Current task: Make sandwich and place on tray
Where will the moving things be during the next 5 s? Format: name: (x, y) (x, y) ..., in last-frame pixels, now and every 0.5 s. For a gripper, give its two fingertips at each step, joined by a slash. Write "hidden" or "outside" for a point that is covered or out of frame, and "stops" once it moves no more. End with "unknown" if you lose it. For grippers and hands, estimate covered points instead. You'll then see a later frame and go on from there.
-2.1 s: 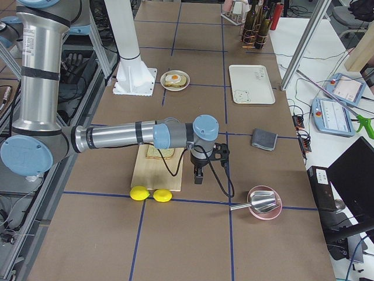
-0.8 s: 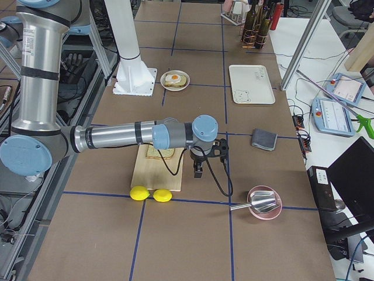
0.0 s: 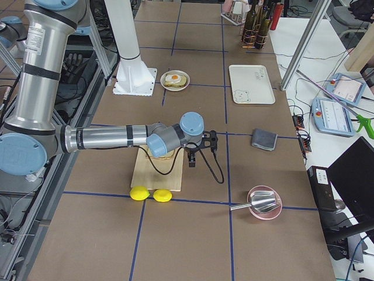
top bread slice: (160, 152) (160, 152) (160, 152) (160, 152) (160, 152) (160, 152) (160, 152) hidden hidden (175, 85) (174, 77)
robot's right gripper: (185, 142)/(184, 159) (172, 143)/(170, 157) (166, 147)/(164, 159) (164, 150)/(162, 160) (163, 153)/(161, 161) (162, 156)/(161, 158) (162, 153)/(162, 155) (163, 148)/(163, 149) (170, 129)/(169, 130) (180, 98)/(180, 99) (178, 80)/(178, 81)

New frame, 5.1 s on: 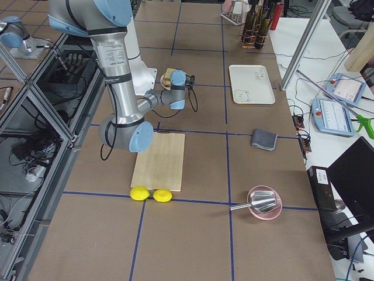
robot's left gripper: outside outside outside outside (214, 1)/(212, 4) (204, 20)/(202, 22) (186, 43)/(186, 45) (181, 61)/(181, 62) (177, 66)/(177, 67) (174, 68)/(174, 69) (173, 70)/(173, 71)
robot's right gripper: (176, 80)/(176, 81) (177, 79)/(177, 80) (177, 80)/(177, 81) (180, 72)/(177, 83) (187, 81)/(183, 96) (195, 101)/(190, 116) (197, 118)/(195, 135) (199, 124)/(197, 140) stops

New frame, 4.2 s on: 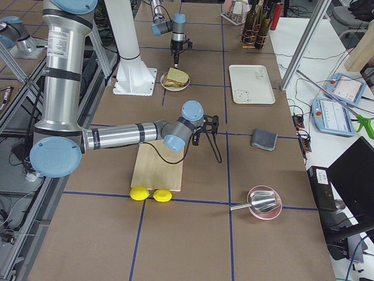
top bread slice: (177, 76) (177, 76) (177, 76) (177, 76) (178, 77) (178, 77) (194, 76) (209, 74) (225, 73) (244, 75) (249, 77)
round white plate: (175, 81) (175, 81) (175, 81) (175, 81) (175, 81) (175, 82) (191, 81) (207, 80) (223, 79) (242, 81) (247, 83)
bottom bread slice: (175, 81) (175, 81) (175, 81) (175, 82) (176, 82) (176, 83) (192, 81) (207, 80) (223, 79) (242, 82) (247, 83)
robot's left gripper: (176, 67)/(176, 68) (173, 69)/(174, 70) (173, 70)/(173, 71) (173, 71)/(173, 72) (173, 72)/(174, 73) (175, 73)/(175, 73) (177, 72)/(177, 72) (190, 71)/(190, 71) (214, 73)/(214, 73) (230, 76)/(231, 76) (236, 77)/(237, 77)

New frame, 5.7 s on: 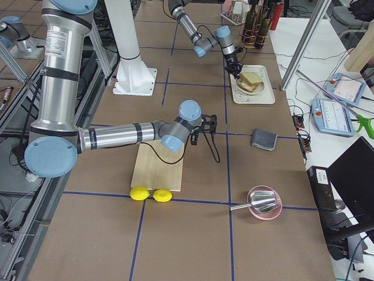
robot's left gripper: (237, 78)/(238, 78) (235, 76)/(238, 76) (226, 66)/(229, 66) (211, 46)/(213, 47) (212, 22)/(211, 26) outside/(211, 4) outside outside stops
robot's right gripper: (197, 124)/(196, 140) (198, 124)/(196, 140) (199, 125)/(197, 141) (204, 135)/(203, 152) (209, 151)/(209, 170) (214, 157)/(216, 178) (207, 159)/(209, 180) (204, 161)/(206, 181) stops

